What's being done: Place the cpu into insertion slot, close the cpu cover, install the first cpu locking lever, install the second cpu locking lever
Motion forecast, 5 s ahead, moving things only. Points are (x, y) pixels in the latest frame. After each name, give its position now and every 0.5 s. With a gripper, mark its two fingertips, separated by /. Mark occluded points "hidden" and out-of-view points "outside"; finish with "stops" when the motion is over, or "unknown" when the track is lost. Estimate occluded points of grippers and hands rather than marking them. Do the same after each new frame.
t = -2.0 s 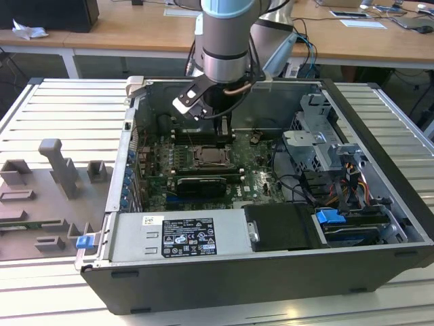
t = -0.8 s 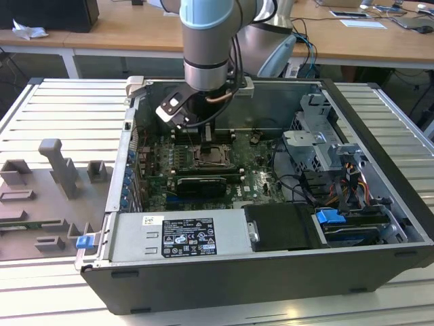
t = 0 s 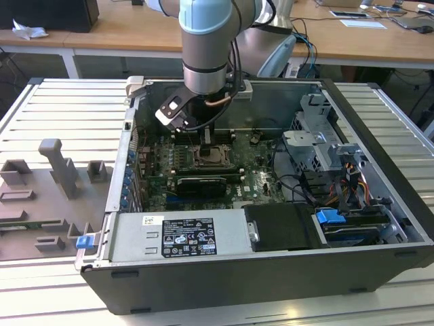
gripper: (206, 163)/(206, 163) (207, 161)/(207, 160) (211, 160)/(211, 160) (213, 160)/(213, 160) (213, 160)/(213, 159) (213, 159)/(213, 159) (213, 156)/(213, 156) (213, 151)/(213, 150) (214, 146)/(214, 146) stops

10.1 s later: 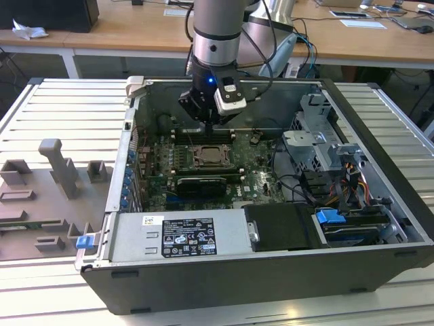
gripper: (210, 144)/(209, 144) (209, 145)/(209, 144) (209, 145)/(209, 145) (209, 145)/(209, 145) (206, 145)/(206, 145) (202, 145)/(202, 145) (198, 145)/(198, 145) (193, 145)/(193, 145) (187, 145)/(187, 145) (183, 144)/(183, 144) (181, 143)/(180, 143)

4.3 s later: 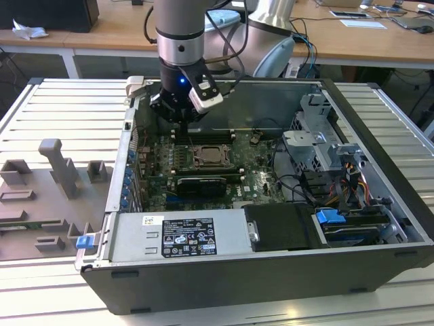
thin metal cpu locking lever: (191, 140) (191, 140) (191, 140) (191, 140) (191, 140) (191, 139) (193, 139) (198, 139) (204, 140) stops
gripper: (185, 144)/(184, 144) (182, 144)/(181, 144) (180, 142)/(180, 142) (180, 139)/(179, 139) (180, 139)/(179, 139) (181, 139)/(181, 139) (186, 139)/(186, 139) (192, 140)/(192, 140) (199, 140)/(199, 140) (203, 138)/(203, 138) (204, 140)/(204, 140)

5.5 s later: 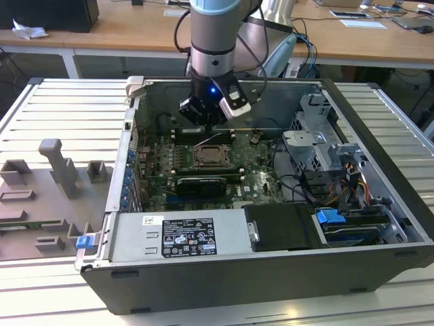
gripper: (208, 144)/(208, 144) (209, 145)/(209, 145) (209, 145)/(209, 145) (211, 144)/(210, 144) (212, 144)/(212, 144) (214, 144)/(214, 144) (215, 146)/(215, 146) (217, 147)/(216, 147) (218, 148)/(217, 148) stops

